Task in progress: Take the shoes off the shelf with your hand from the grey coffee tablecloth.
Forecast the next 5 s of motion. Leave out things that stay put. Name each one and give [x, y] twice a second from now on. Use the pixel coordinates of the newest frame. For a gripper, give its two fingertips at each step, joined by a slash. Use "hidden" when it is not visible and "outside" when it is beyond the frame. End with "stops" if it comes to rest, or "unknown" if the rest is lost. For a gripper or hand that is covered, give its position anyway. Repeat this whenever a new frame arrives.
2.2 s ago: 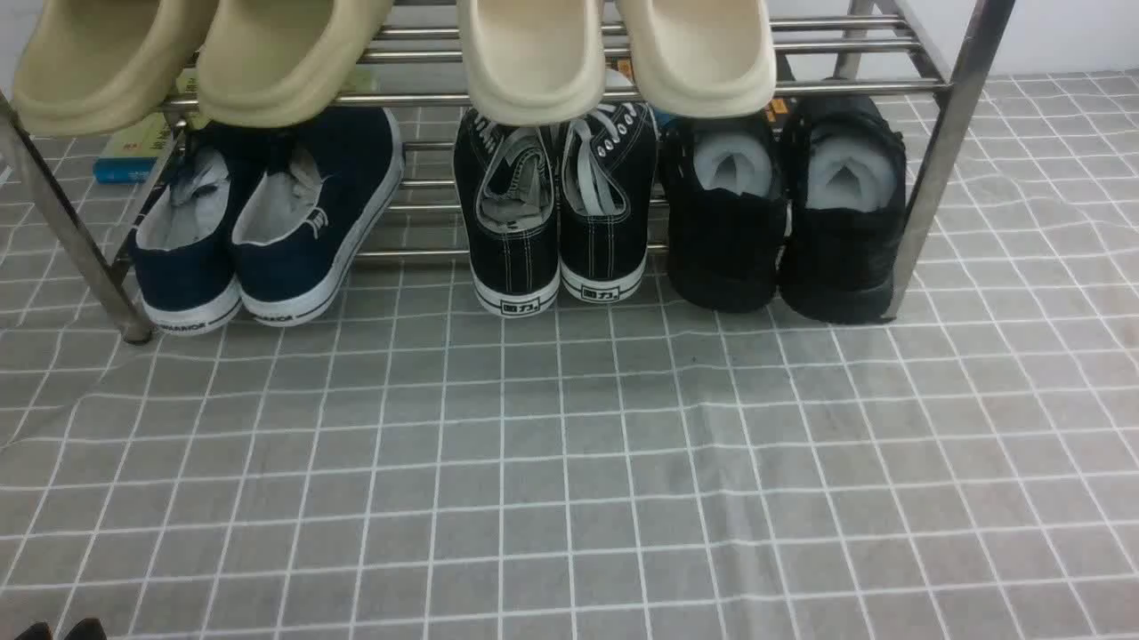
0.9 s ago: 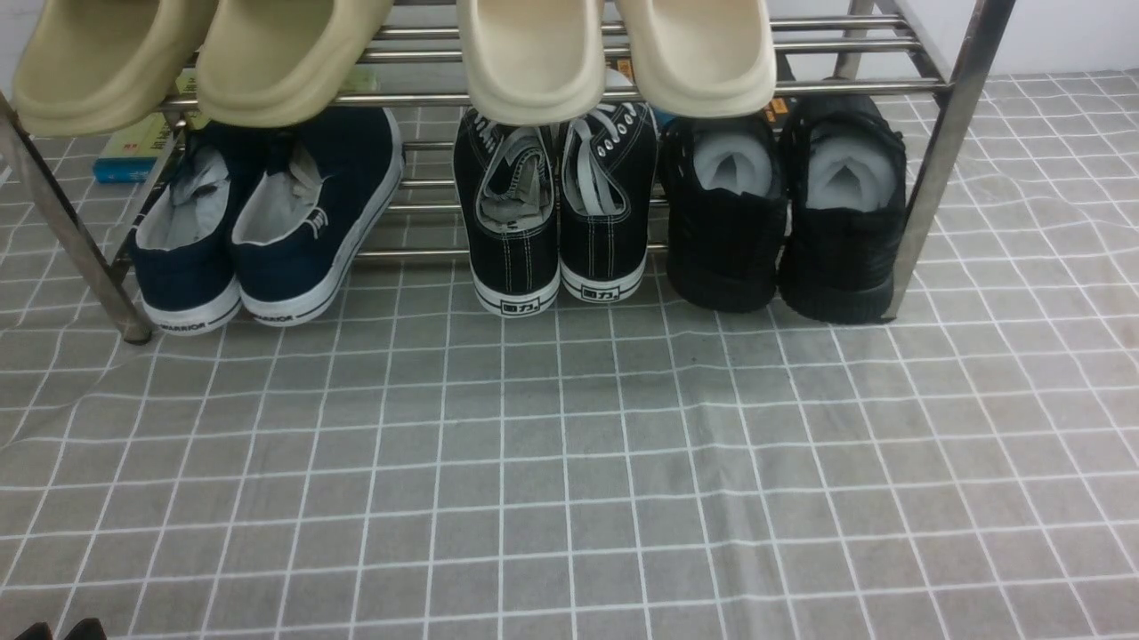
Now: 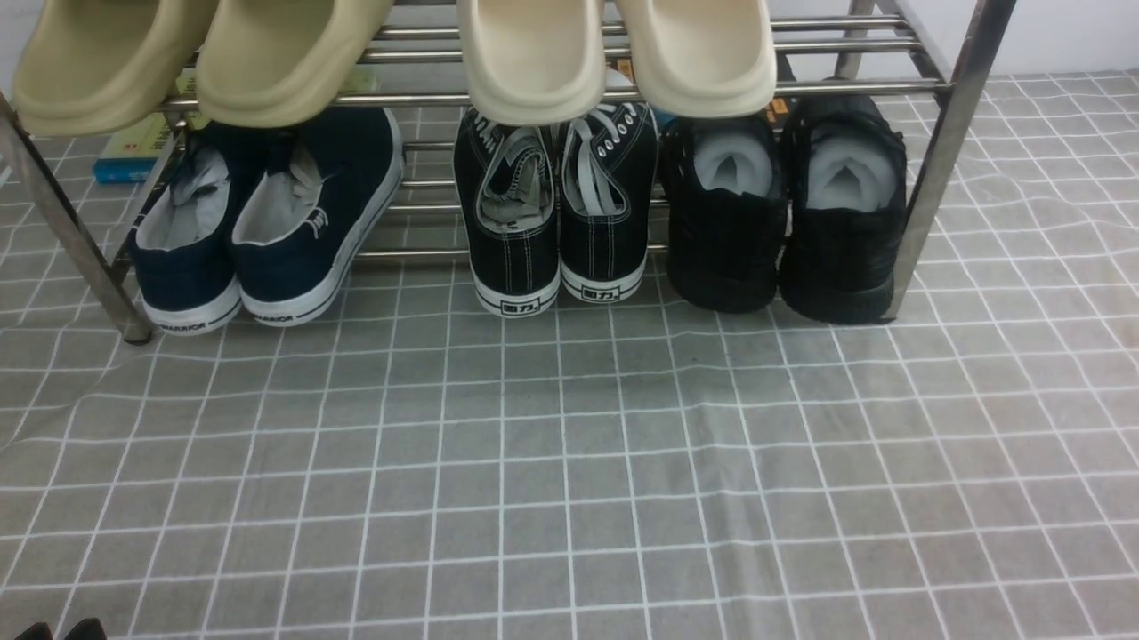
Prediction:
black mesh sneaker: [724, 199] [724, 199] [724, 199] [724, 199] [726, 200] [727, 201] [731, 216] [743, 247] [757, 301] [749, 376] [717, 387]
black mesh sneaker: [842, 203] [842, 203] [842, 203] [842, 203] [843, 206] [843, 210] [846, 222] [851, 235] [844, 244] [829, 252] [829, 252]
robot's right gripper: outside [1041, 446]/[1048, 446] [750, 266]/[795, 244] [687, 224]/[737, 176] [709, 264]/[748, 221] [738, 244]/[741, 241] [775, 225]/[779, 221] [809, 284]/[812, 281] [842, 318]/[847, 315] [765, 359]/[770, 356] [714, 337]/[718, 332]

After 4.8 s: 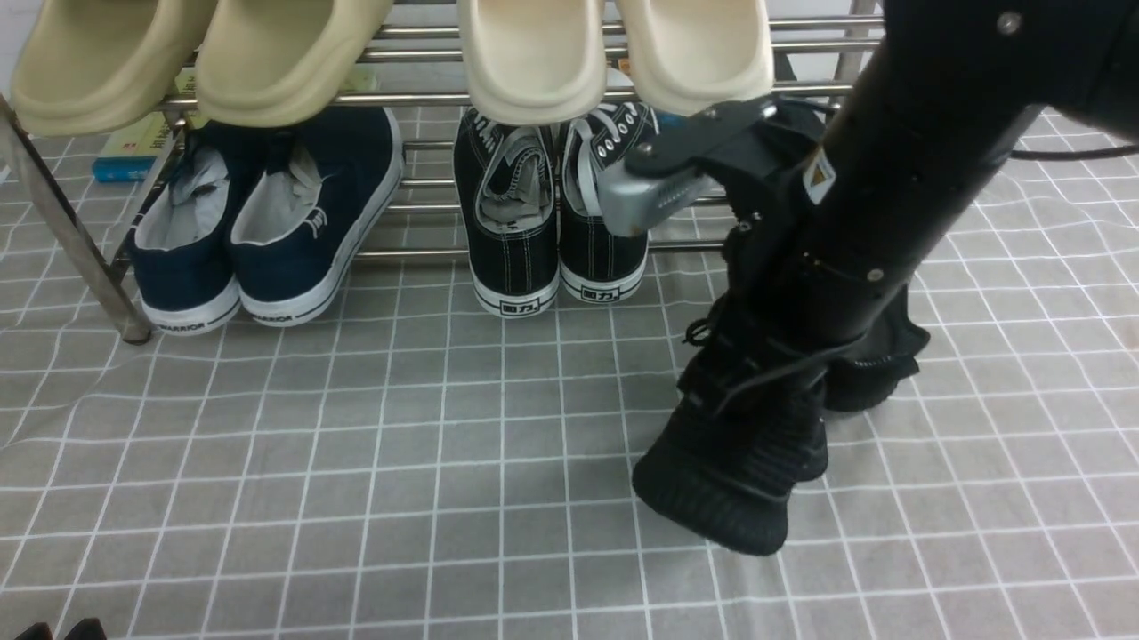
black mesh sneaker: [739, 420] [685, 338] [657, 444] [669, 489] [671, 498] stops
black mesh sneaker: [829, 252] [829, 252] [829, 252] [829, 252] [829, 252] [830, 262] [839, 328] [880, 458] [869, 508] [855, 505] [847, 503]
robot's right gripper: [730, 398]/[734, 394] [686, 324]/[689, 319] [645, 442]/[649, 436] [667, 456]/[710, 413] [780, 323]/[847, 296] [807, 348]/[842, 329] [816, 377]/[819, 376] [864, 520]/[868, 519] [825, 583]/[837, 581] [768, 542]/[829, 525] [961, 385]/[961, 385]

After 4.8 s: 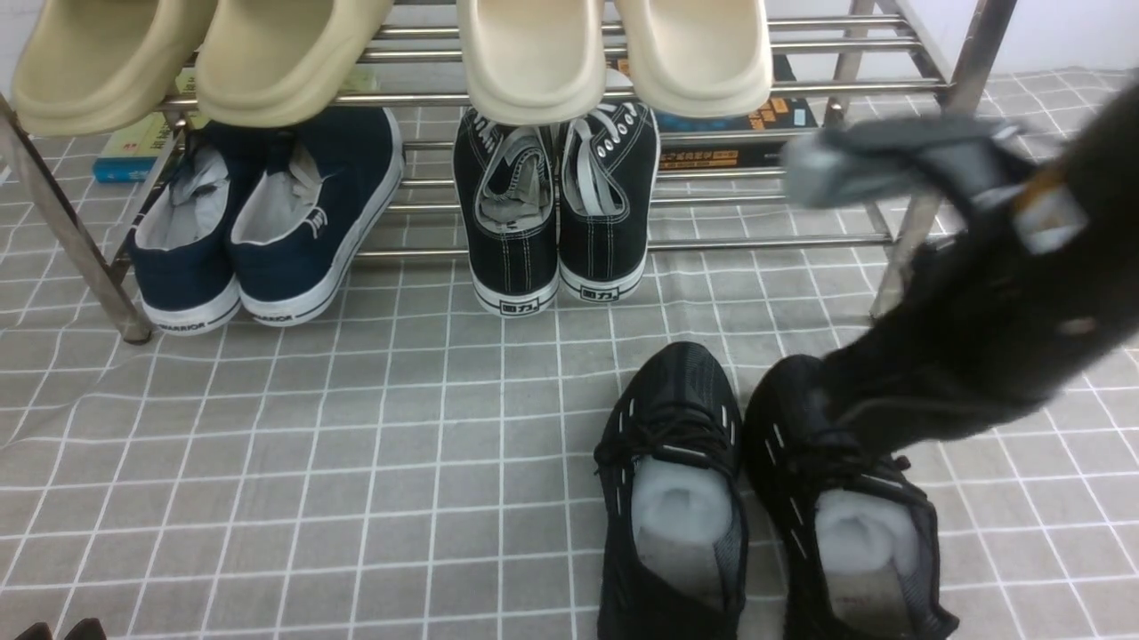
robot's right gripper: [858, 437]/[864, 435] [1079, 354]/[1079, 354] [1110, 412]/[1111, 411] [1030, 379]/[1032, 377] [1030, 379]/[1034, 375] [1028, 414]/[1033, 410] outside outside outside stops

